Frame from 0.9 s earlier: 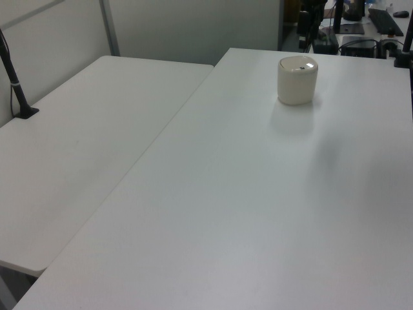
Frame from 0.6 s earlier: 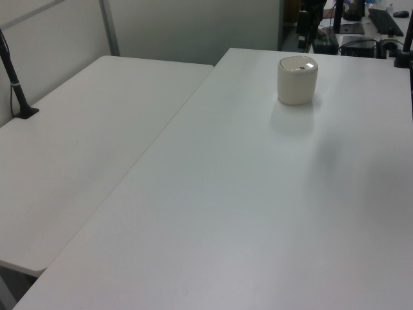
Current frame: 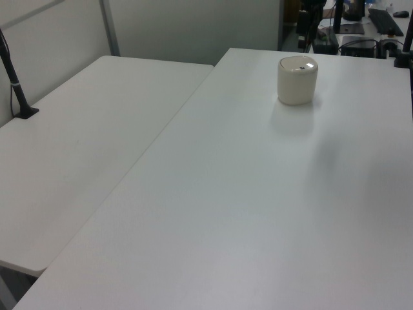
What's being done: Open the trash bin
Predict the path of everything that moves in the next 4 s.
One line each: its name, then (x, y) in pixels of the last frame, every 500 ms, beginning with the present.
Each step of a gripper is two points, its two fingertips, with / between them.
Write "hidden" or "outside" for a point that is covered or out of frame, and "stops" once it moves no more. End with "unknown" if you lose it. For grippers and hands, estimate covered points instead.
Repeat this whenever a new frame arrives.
cream trash bin lid: (297, 63) (297, 63) (297, 63) (297, 63) (297, 63) (297, 63) (297, 58) (296, 46) (296, 46)
gripper: (312, 39)/(302, 48) (308, 45)/(304, 49) (294, 41)/(294, 41) (294, 46)/(293, 46) (301, 60)/(301, 60) (298, 67)/(298, 67) (296, 58)/(296, 58) (288, 58)/(287, 59) (292, 58)/(283, 68)

